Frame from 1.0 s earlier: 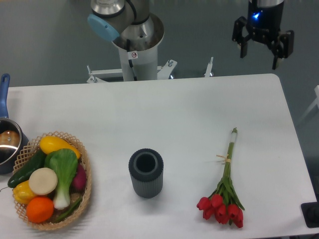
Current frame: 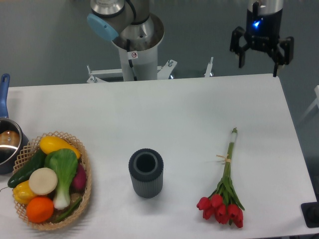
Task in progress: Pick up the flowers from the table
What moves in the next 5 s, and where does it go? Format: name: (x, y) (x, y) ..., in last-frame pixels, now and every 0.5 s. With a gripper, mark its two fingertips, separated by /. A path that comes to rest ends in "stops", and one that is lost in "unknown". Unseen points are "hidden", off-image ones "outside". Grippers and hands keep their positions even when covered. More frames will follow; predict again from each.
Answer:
gripper: (274, 74)/(243, 66) (272, 101)/(239, 96) (251, 141)/(220, 132) (250, 160)/(220, 152) (242, 173)/(214, 164) (243, 178)/(216, 170) (243, 184)/(217, 176) (239, 186)/(213, 178) (237, 187)/(212, 178) (233, 190)/(208, 182) (228, 191)/(213, 186)

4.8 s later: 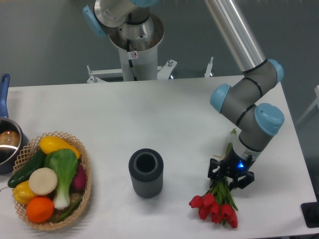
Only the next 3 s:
bouquet of red tulips: (221, 186) (223, 187) (223, 184) (225, 179) (237, 169) (250, 158) (259, 150)
gripper: (228, 190)/(211, 185) (226, 190)/(215, 187) (228, 187)/(216, 183) (229, 178)/(216, 174) (246, 164)/(231, 161) (260, 152)/(245, 150) (263, 147)/(248, 144)

